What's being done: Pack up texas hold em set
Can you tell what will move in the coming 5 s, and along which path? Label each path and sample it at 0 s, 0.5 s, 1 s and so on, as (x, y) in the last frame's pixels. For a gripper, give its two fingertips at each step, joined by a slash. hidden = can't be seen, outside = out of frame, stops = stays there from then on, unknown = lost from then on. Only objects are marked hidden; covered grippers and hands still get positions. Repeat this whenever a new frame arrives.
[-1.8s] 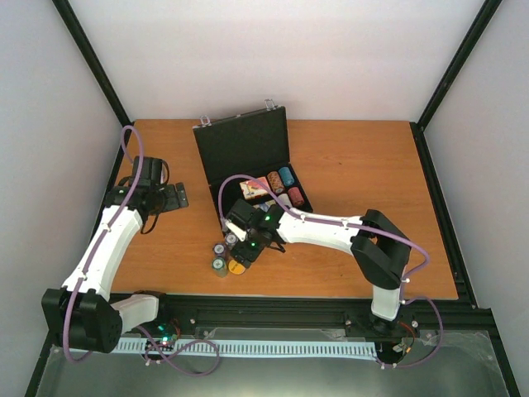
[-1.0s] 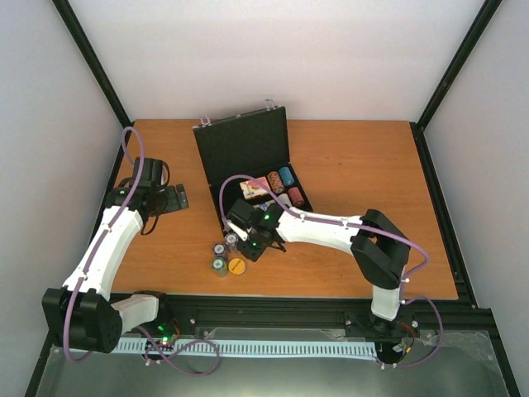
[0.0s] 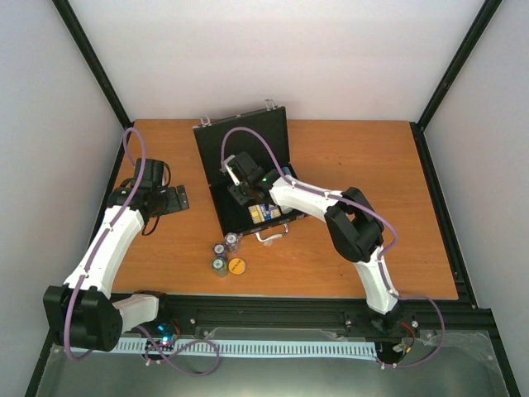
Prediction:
black and pink chip stack: (232, 242) (232, 242) (232, 242) (232, 242) (232, 242) (232, 242) (232, 242) (232, 242) (232, 242) (232, 242) (234, 231)
robot's right gripper: (234, 189)/(243, 182) (229, 181)/(238, 174) (231, 191)/(240, 185) (233, 200)/(247, 191) (229, 204)/(251, 187) (229, 225)/(249, 203) (233, 250)/(245, 225) (231, 250)/(242, 226) (228, 249)/(238, 228) (231, 243)/(235, 235) (232, 234)/(237, 225)

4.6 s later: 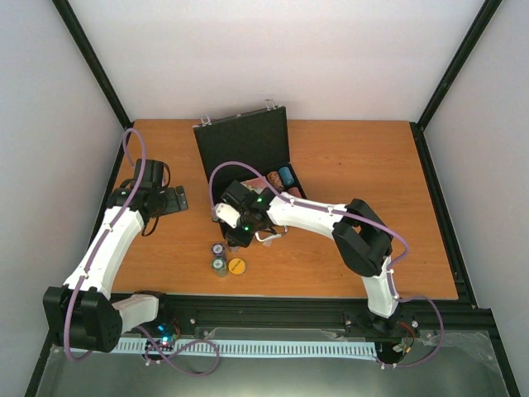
brown chip stack: hidden hidden hidden hidden hidden (234, 194) (234, 203) (234, 205) (234, 205) hidden (234, 205)
black and pink chip stack: (232, 242) (234, 228) hidden hidden hidden hidden (241, 223) (241, 225) (241, 226) hidden hidden
robot's left gripper: (151, 207)/(183, 200) (152, 207)/(183, 200) (153, 208)/(184, 201) (153, 209)/(184, 201) (153, 209)/(184, 202) (154, 210)/(185, 203) (154, 210)/(185, 203) (154, 210)/(185, 203) (154, 210)/(185, 203) (151, 209)/(182, 202) (137, 218)/(168, 206)
robot's right gripper: (231, 243)/(236, 235) (232, 229)/(238, 219) (237, 217)/(244, 208) (236, 215)/(245, 207) (239, 218)/(248, 211) (242, 225)/(251, 218) (241, 232)/(261, 216) (243, 248)/(262, 225) (242, 240)/(262, 217) (220, 249)/(236, 223) (209, 263)/(224, 239)

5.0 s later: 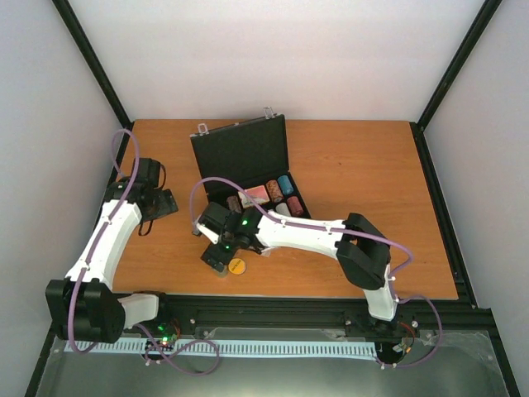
robot's right gripper: (208, 263)/(224, 239) (205, 255)/(224, 233) (212, 256)/(230, 236) (213, 255)/(222, 245) (204, 248)/(213, 238) (207, 217)/(216, 207) (208, 197)/(216, 188) (214, 209)/(222, 201) (215, 228)/(227, 214) (211, 231)/(230, 208) (226, 236)/(245, 212)

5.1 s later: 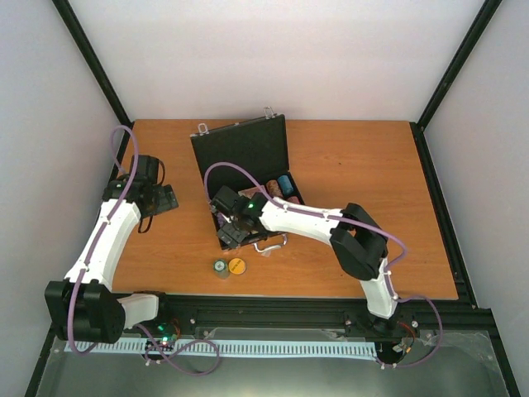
green chip stack: (221, 269) (221, 269) (221, 269) hidden hidden hidden hidden hidden hidden hidden (227, 230)
robot's right gripper: (227, 236)/(246, 213) (228, 229)/(247, 207) (222, 214)/(243, 194) (214, 238)/(234, 212) (212, 276)/(228, 249) (216, 272)/(227, 253) (218, 268)/(223, 258) (217, 234)/(223, 223) (217, 222)/(224, 213) (219, 236)/(232, 217) (221, 231)/(239, 207)

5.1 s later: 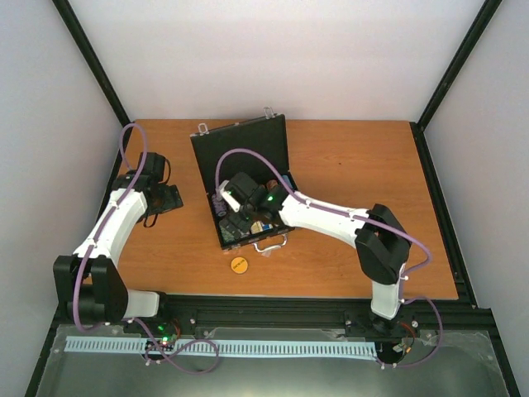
robot's right gripper: (226, 226)/(245, 203) (239, 230)/(261, 209) (229, 269)/(250, 244) (231, 281)/(252, 257) (230, 279)/(250, 255) (232, 278)/(251, 257) (236, 274)/(249, 259) (239, 272)/(248, 261) (236, 263)/(245, 252) (246, 219)/(257, 209) (249, 206)/(260, 198)

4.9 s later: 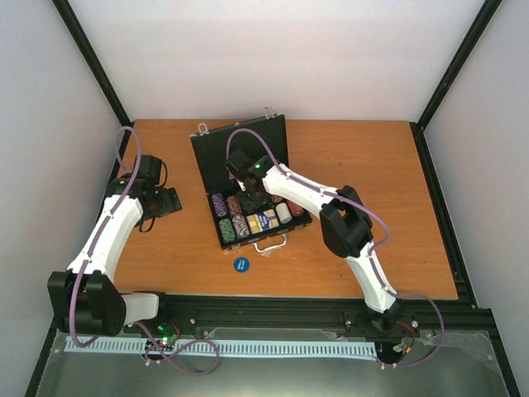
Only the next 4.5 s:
robot's right gripper: (248, 206)/(259, 198) (249, 200)/(260, 193) (243, 201)/(263, 189) (237, 208)/(261, 189) (231, 264)/(250, 240) (232, 276)/(249, 252) (235, 275)/(249, 255) (241, 268)/(246, 261) (238, 273)/(253, 253) (235, 269)/(251, 247)

